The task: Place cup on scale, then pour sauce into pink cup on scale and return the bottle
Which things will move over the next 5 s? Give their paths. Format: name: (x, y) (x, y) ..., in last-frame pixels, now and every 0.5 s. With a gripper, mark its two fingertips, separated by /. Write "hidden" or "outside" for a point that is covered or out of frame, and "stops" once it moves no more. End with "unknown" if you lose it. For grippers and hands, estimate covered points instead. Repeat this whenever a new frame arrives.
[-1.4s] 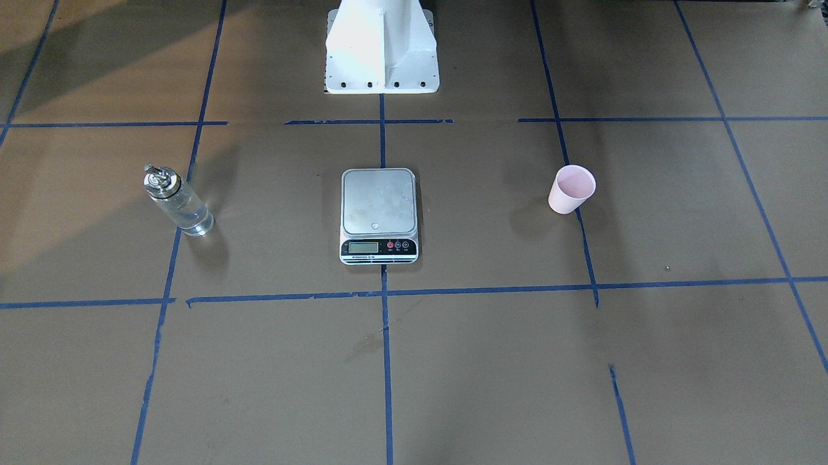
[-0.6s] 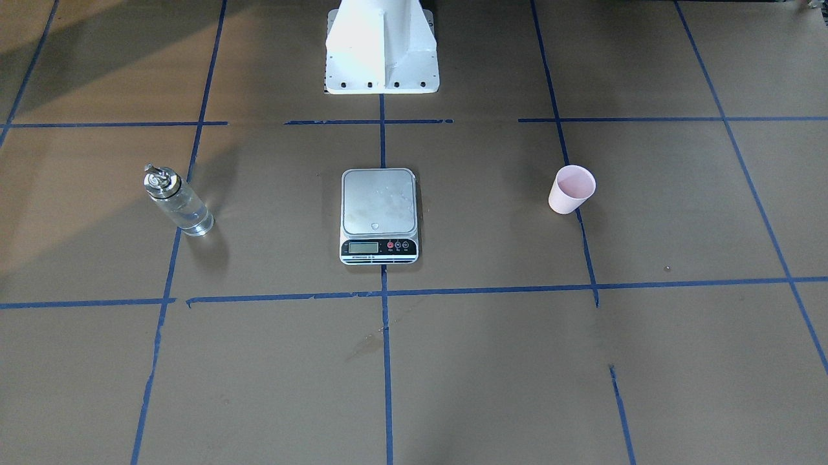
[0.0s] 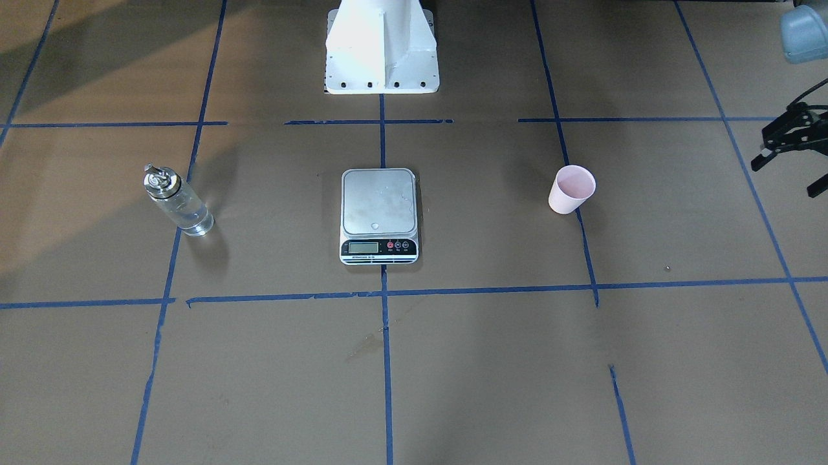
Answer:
pink cup: (571, 189) (571, 189) (571, 189) (570, 186) (570, 182) (569, 179) (503, 181) (426, 185) (389, 186) (383, 185) (378, 185)
robot's left gripper: (806, 204)/(753, 179) (695, 195)/(649, 185) (625, 194)/(585, 196) (611, 192)/(572, 193) (596, 194)/(578, 194) (587, 184)/(586, 185) (522, 183)/(521, 184) (426, 182)/(425, 182) (398, 180)/(396, 180) (394, 181)/(392, 182) (407, 166)/(375, 177)

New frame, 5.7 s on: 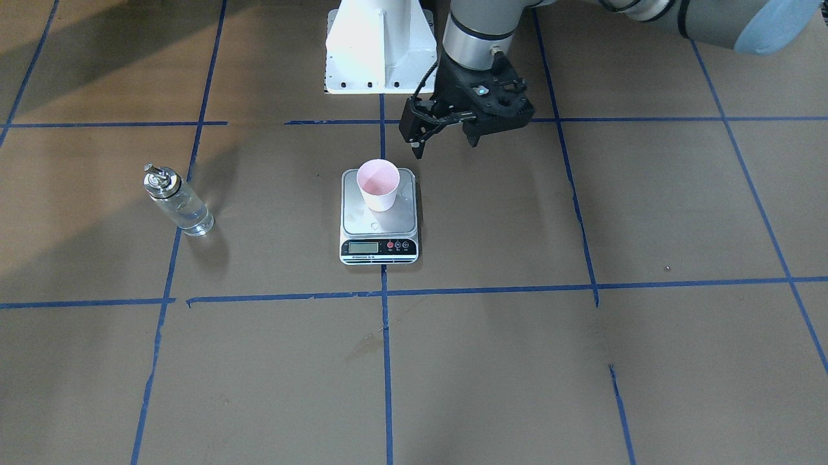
clear bottle with metal spout: (180, 201) (180, 201) (180, 201) (180, 201) (180, 201) (180, 201) (180, 201) (194, 192) (208, 183) (248, 173) (269, 170)
robot's left gripper: (469, 151)/(418, 160) (584, 175)/(523, 175) (761, 202)/(687, 189) outside/(776, 196) outside/(813, 204) outside/(818, 208) outside/(818, 211) stops
robot's right gripper: outside (101, 108)/(50, 108) (202, 121)/(152, 120) (211, 152)/(159, 149) (206, 185)/(155, 182) (203, 204)/(153, 203) (201, 212)/(152, 210) (197, 213)/(161, 212) (217, 194)/(178, 196) (277, 185)/(239, 188) (290, 183)/(262, 177)

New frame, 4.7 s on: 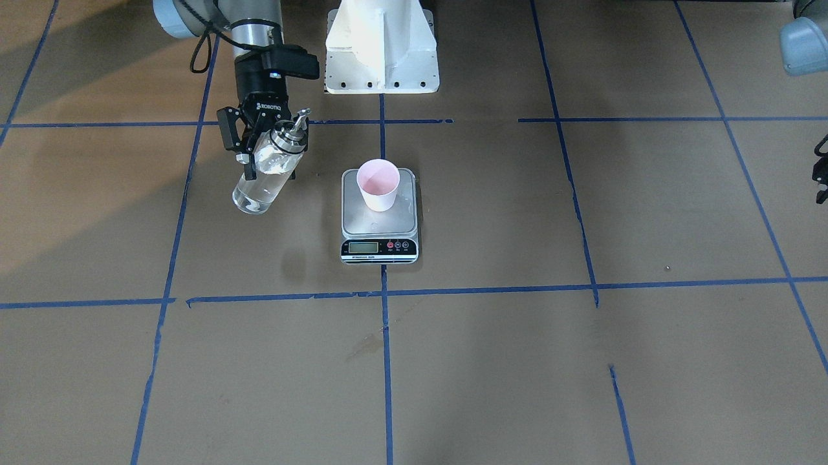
clear bottle with metal spout: (269, 168) (269, 172) (269, 175) (269, 178) (270, 176) (272, 173) (281, 175) (292, 176) (283, 181) (259, 189) (236, 197)
robot's right gripper: (288, 181)/(253, 181) (290, 184)/(267, 176) (279, 195)/(264, 182) (269, 196)/(265, 181) (267, 194)/(269, 178) (267, 191)/(272, 175) (278, 194)/(274, 180) (294, 193)/(280, 181) (321, 188)/(293, 183) (316, 192)/(277, 195) (270, 205)/(231, 207)

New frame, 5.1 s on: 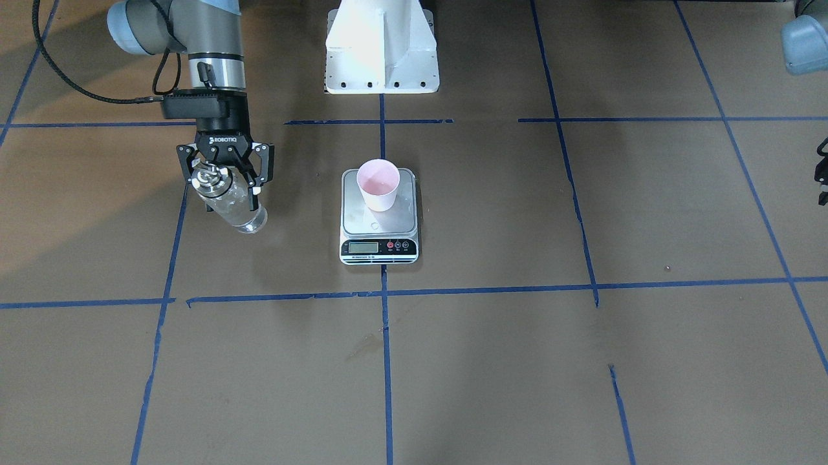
clear bottle with metal spout: (229, 199) (205, 207) (181, 214) (160, 221) stops
robot's right gripper: (252, 211)/(215, 211) (201, 223)/(164, 219) (178, 234)/(142, 227) (177, 235)/(141, 228) (177, 236)/(142, 229) (175, 236)/(139, 228) (180, 228)/(131, 218) (194, 211)/(146, 201) (196, 171)/(148, 160) (179, 136)/(132, 123) (89, 129)/(39, 125)

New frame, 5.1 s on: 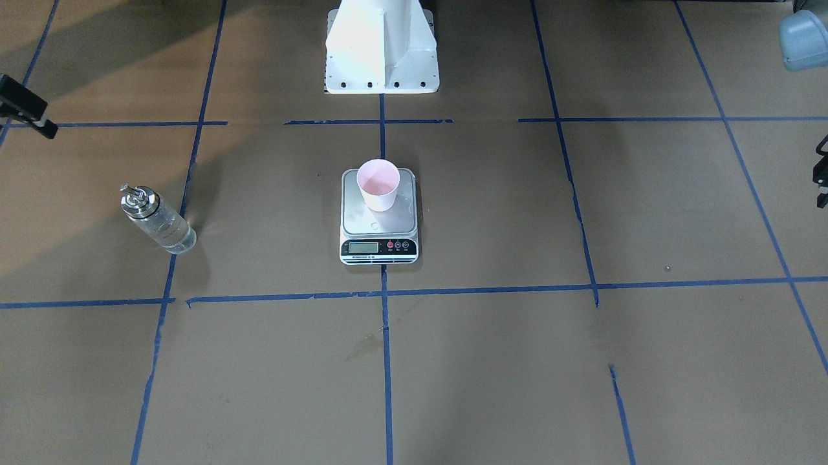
robot's left gripper: outside/(822, 216) outside/(822, 216) outside outside outside outside outside outside outside outside outside
robot's right gripper: (51, 133)/(0, 133) outside outside outside outside outside outside outside stops

